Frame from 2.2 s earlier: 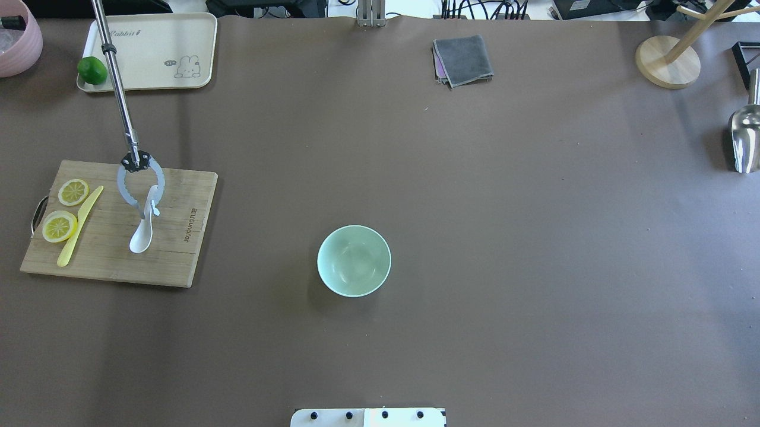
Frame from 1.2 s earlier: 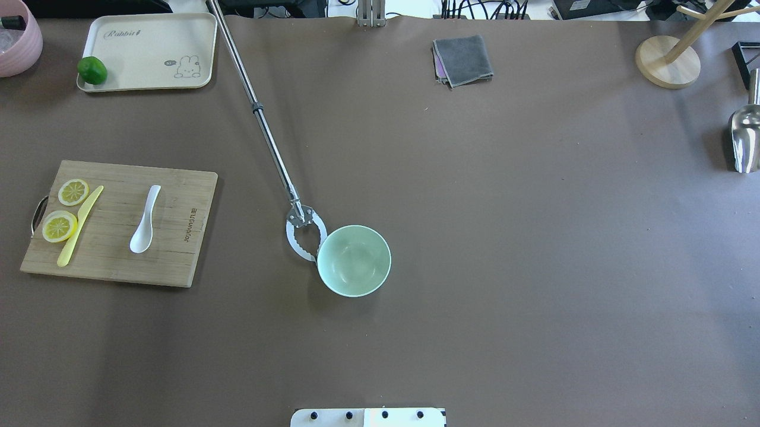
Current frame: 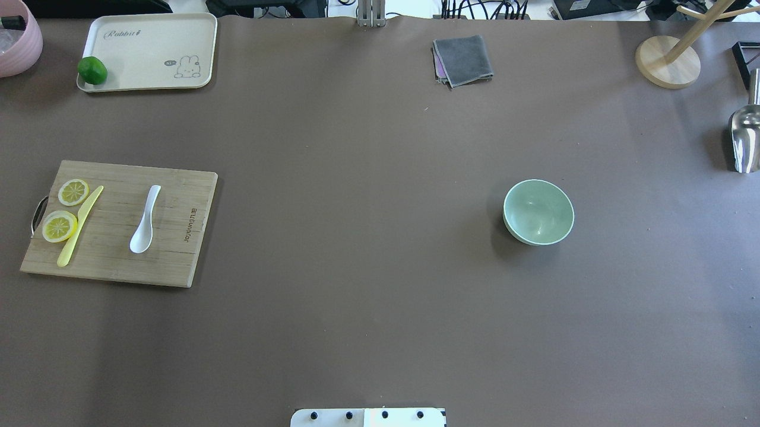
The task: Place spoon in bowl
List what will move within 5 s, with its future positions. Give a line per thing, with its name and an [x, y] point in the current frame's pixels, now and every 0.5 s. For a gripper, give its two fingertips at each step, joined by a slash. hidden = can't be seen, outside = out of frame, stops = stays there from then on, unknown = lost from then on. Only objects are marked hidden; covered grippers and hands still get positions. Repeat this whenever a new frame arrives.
white ceramic spoon: [145, 222] [145, 222] [145, 222] [145, 222] [145, 222] [145, 222] [145, 222] [145, 222] [145, 222] [145, 222] [183, 228]
light green bowl: [538, 212] [538, 212] [538, 212] [538, 212] [538, 212] [538, 212] [532, 211] [516, 207] [474, 221] [416, 247] [385, 261]
robot's left gripper: outside outside outside outside outside/[18, 200] [18, 198]/[58, 199] [26, 199]/[66, 199] [86, 198]/[125, 197] [129, 203]/[164, 204] [142, 207]/[168, 208] [160, 207]/[167, 208]
robot's right gripper: outside outside outside [726, 199]/[759, 198] [612, 198]/[643, 201] [560, 215]/[588, 217] [553, 215]/[564, 216] [524, 209]/[526, 210] [453, 238]/[454, 239] [422, 262]/[424, 262] [408, 261]/[427, 265]

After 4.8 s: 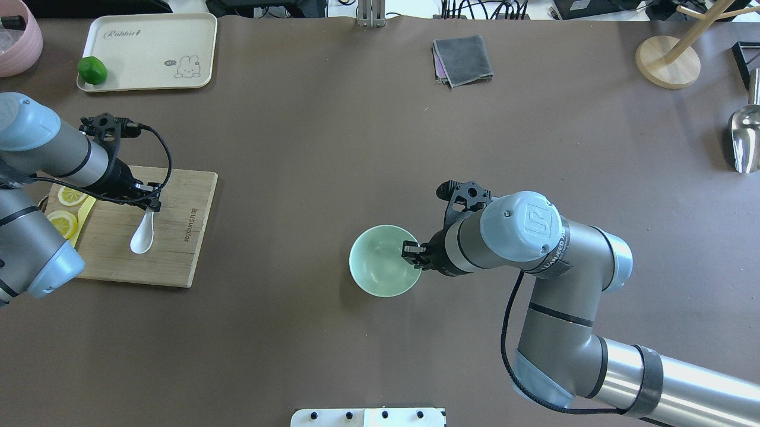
white ceramic spoon: [145, 222] [229, 235] [314, 248] [379, 254] [387, 248] stops
robot's left gripper: [154, 209]/[161, 209] [191, 199]/[198, 199] [301, 220]/[309, 218] [377, 237]/[390, 234] [333, 208]/[373, 200] [163, 165]/[202, 170] outside/[31, 185] outside outside outside outside
robot's right gripper: [418, 264]/[421, 265] [408, 249]/[445, 257] [477, 216]/[521, 225] [537, 207]/[581, 211] [561, 207]/[605, 210] [647, 206]/[691, 201] [753, 209]/outside outside outside stops

